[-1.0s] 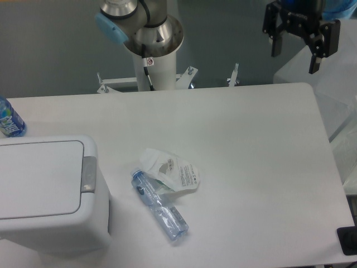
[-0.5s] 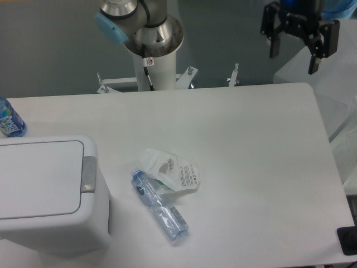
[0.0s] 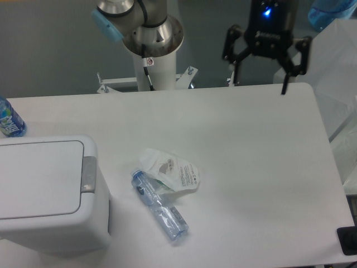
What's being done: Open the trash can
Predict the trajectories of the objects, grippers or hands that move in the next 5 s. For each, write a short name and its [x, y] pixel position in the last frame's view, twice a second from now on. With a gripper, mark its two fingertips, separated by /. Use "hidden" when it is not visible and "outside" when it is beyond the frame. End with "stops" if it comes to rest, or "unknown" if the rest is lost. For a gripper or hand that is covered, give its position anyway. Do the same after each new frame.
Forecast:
gripper: [277, 93]/[232, 84] [229, 124]/[183, 119] [179, 160]/[134, 155] [154, 169]/[109, 166] [144, 177]/[99, 173] [138, 179]/[94, 175] [138, 181]/[94, 177] stops

